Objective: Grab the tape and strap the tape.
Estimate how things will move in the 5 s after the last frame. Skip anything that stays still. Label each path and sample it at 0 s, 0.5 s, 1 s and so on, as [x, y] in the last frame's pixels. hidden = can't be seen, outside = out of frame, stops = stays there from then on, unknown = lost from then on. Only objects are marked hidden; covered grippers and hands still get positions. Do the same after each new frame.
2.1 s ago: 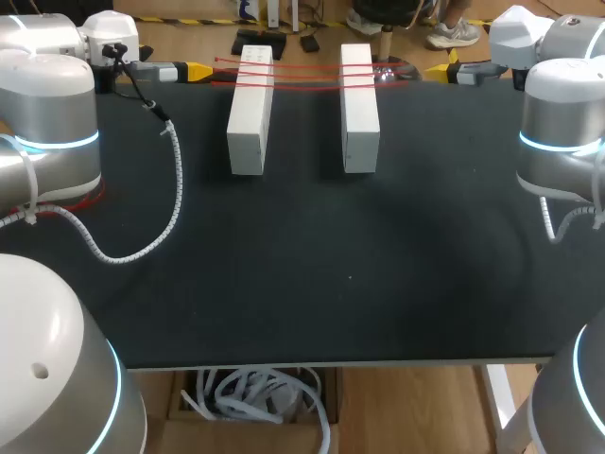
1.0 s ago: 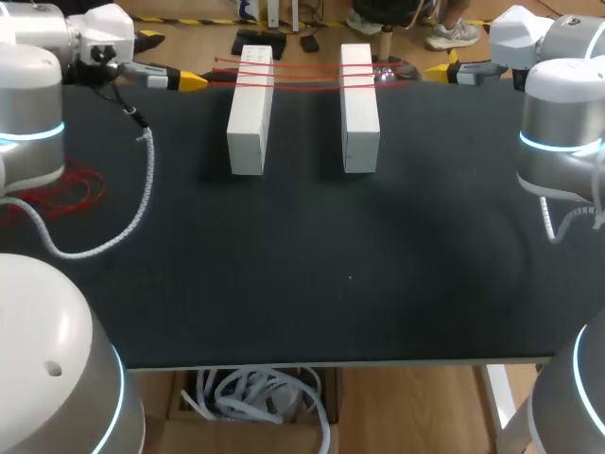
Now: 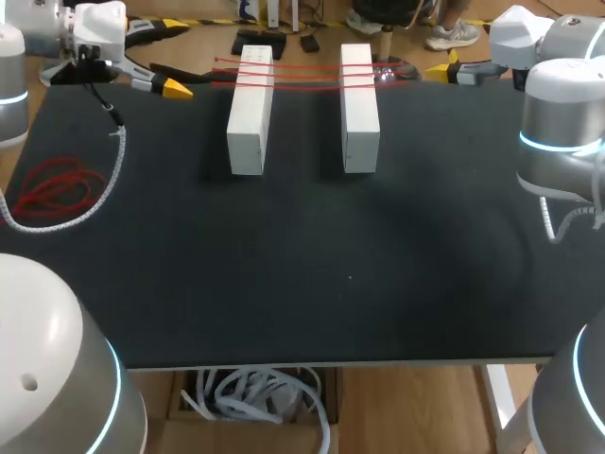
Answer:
robot's left gripper: [190, 58] [196, 68] [200, 76] [200, 79] [205, 82] [208, 83] [208, 84] [209, 85] [210, 85] [211, 84] [211, 69]

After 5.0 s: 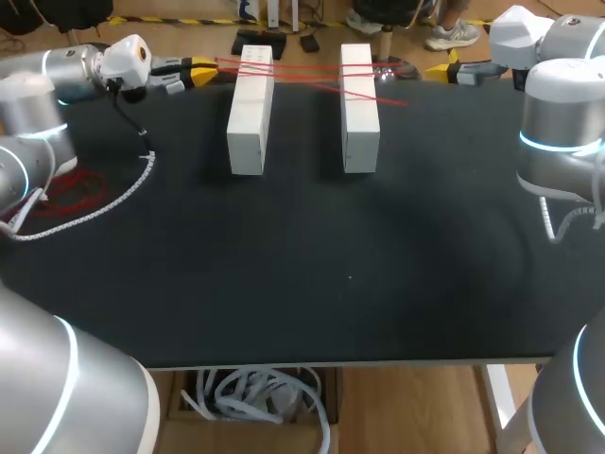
thin red cord: [310, 84] [307, 75] [307, 74] [309, 75] [310, 75] [317, 75] [324, 72] [327, 60] [331, 48] stops
robot's left gripper: [211, 69] [205, 54] [203, 47] [205, 42] [208, 44] [207, 45] [212, 52] stops
robot's right gripper: [458, 51] [458, 51] [458, 51] [458, 51] [458, 51] [458, 51] [458, 51] [458, 51] [458, 51] [458, 51] [470, 55]

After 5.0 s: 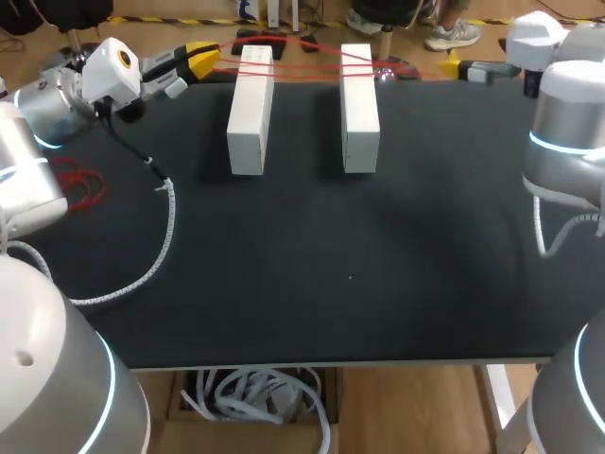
robot's right gripper: [470, 55] [487, 89] [471, 104] [450, 102] [437, 107] [426, 112] [422, 102] [416, 82] [409, 74] [403, 68] [401, 65]

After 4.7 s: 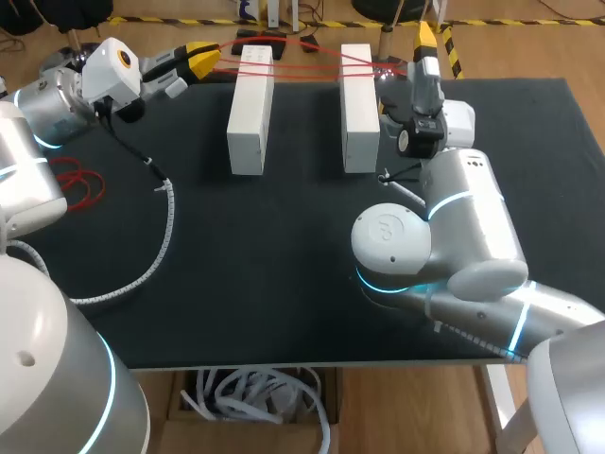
thin red cord: [331, 52] [331, 51] [331, 51] [331, 50] [331, 50] [331, 49] [331, 46] [331, 44] [331, 40] stops
robot's left gripper: [211, 51] [211, 51] [211, 51] [211, 51] [211, 51] [211, 51] [211, 51] [213, 56] [211, 28] [211, 27] [211, 19]
robot's right gripper: [402, 66] [404, 64] [411, 65] [416, 67] [414, 66] [411, 67] stops

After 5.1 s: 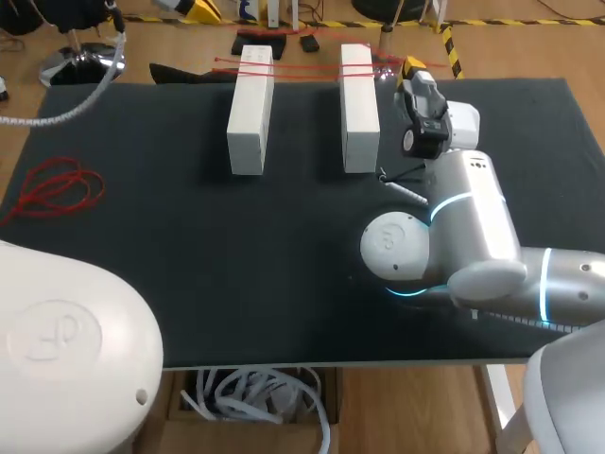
thin red cord: [332, 37] [338, 26] [339, 27] [340, 28] [340, 30] [344, 51] [341, 57] [324, 59] [320, 61] [315, 62] [311, 62]
robot's left gripper: [213, 14] [231, 6] [235, 9] stops
robot's right gripper: [409, 67] [409, 67] [409, 67] [409, 67] [409, 67] [426, 53] [429, 49] [403, 24] [397, 24] [381, 13] [377, 7]

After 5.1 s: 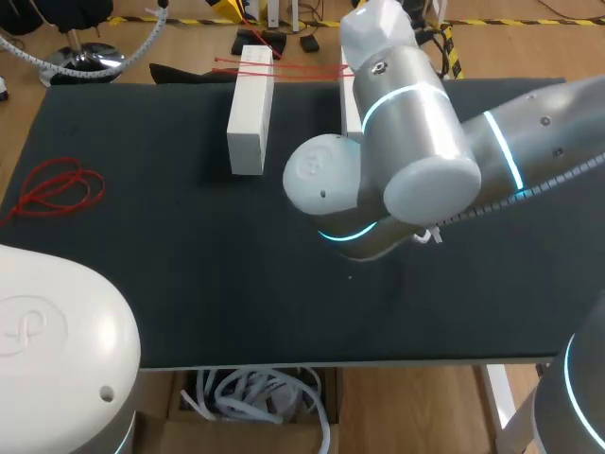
thin red cord: [310, 62] [305, 61] [304, 61] [295, 59] [285, 51] [286, 39] [293, 28] stops
robot's right gripper: [372, 4] outside outside outside outside [300, 5] [292, 9] [286, 10] [275, 12] [261, 13] [256, 13]

